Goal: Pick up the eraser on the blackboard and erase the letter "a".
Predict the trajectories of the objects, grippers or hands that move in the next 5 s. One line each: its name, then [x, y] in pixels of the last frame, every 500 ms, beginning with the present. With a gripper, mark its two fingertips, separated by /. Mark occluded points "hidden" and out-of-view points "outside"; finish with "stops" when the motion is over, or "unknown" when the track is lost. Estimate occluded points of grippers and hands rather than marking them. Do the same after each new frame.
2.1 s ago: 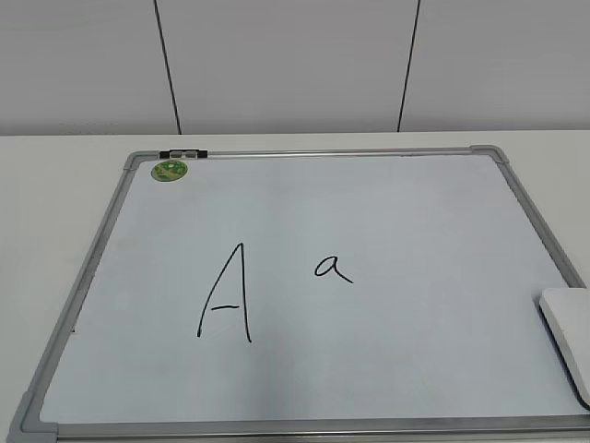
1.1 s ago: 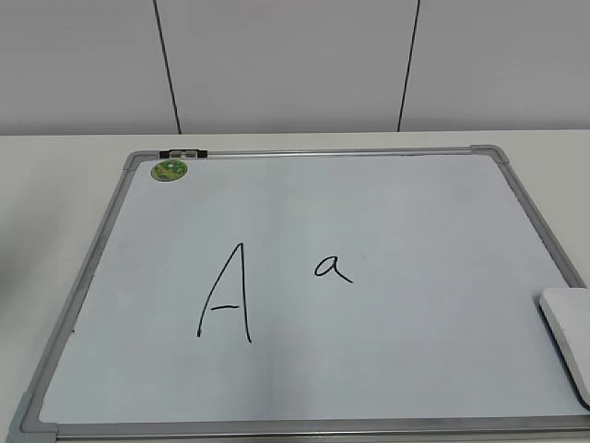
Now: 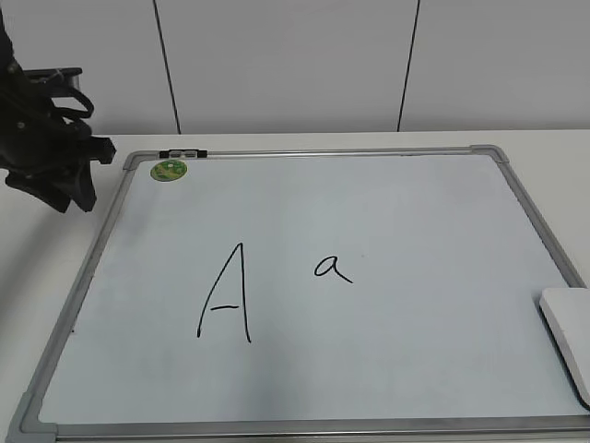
robot's left gripper: [93, 191]/[115, 191] [95, 225]/[116, 226] [100, 247]/[120, 247] [106, 250]/[122, 249] [114, 249]/[116, 249] stops
robot's right gripper: outside outside outside outside outside outside outside [584, 325]/outside [561, 339]/outside [551, 348]/outside [561, 349]/outside

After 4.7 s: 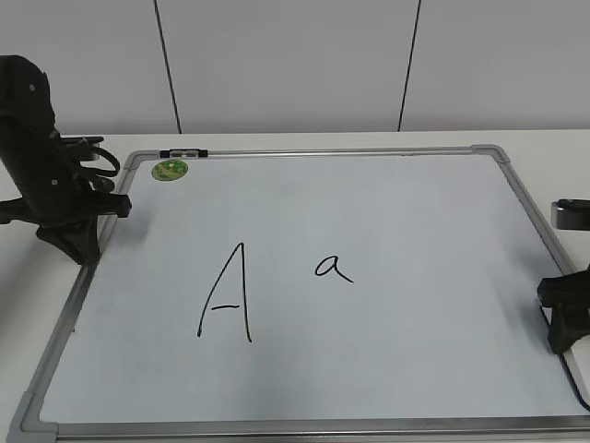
white eraser: [587, 347] [587, 347] [586, 337] [563, 304] [485, 274] [403, 253] [383, 275] [357, 288] [345, 295] [355, 289] [384, 271]
robot's right gripper: [558, 348]/outside [561, 349]/outside [560, 348]/outside [540, 304]/outside [445, 260]/[489, 254] [372, 252]/[411, 243] [353, 277]/[392, 268] [323, 293]/[362, 280] [316, 299]/[354, 284] [326, 291]/[365, 279] [367, 269]/[407, 262]

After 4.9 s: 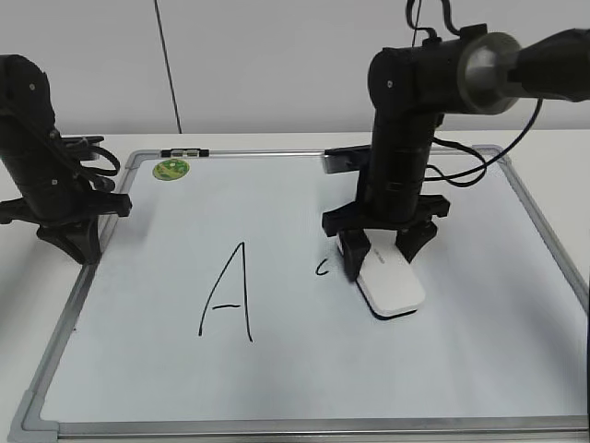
white eraser: [381, 273] [394, 266] [382, 273] [369, 279] [388, 248] [406, 164] [506, 131] [579, 181] [576, 193] [563, 207] [554, 218]
robot's right gripper: [356, 275]/[395, 267] [364, 268]/[404, 262] [301, 303]/[341, 289] [322, 292]/[361, 278] [361, 270]/[400, 263] [369, 131]/[414, 127] [463, 126]/[518, 117] [558, 169]/outside [536, 179]/[586, 182] [537, 200]/[583, 207] [523, 208]/[568, 216]

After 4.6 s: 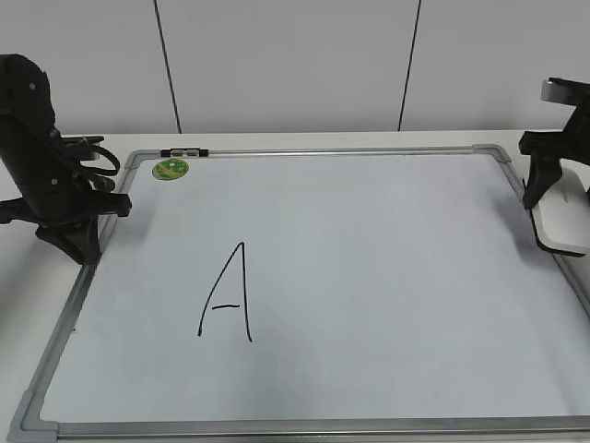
white eraser: [560, 210] [551, 221] [544, 226] [539, 231] [535, 234] stops
robot's left gripper: [113, 250]/[118, 250] [113, 250]/[119, 250] [113, 250]/[119, 250] [113, 250]/[119, 250] [114, 250]/[119, 250] [113, 250]/[119, 250] [64, 223]/[116, 226] [22, 171]/[76, 175] outside/[34, 84] outside outside
robot's right gripper: [532, 205]/[578, 212] [522, 214]/[565, 221] [516, 222]/[557, 227] [513, 228]/[553, 232] [505, 230]/[554, 236] [509, 199]/[558, 204] [517, 171]/[568, 177] [538, 109]/[583, 116] [580, 89]/outside outside outside

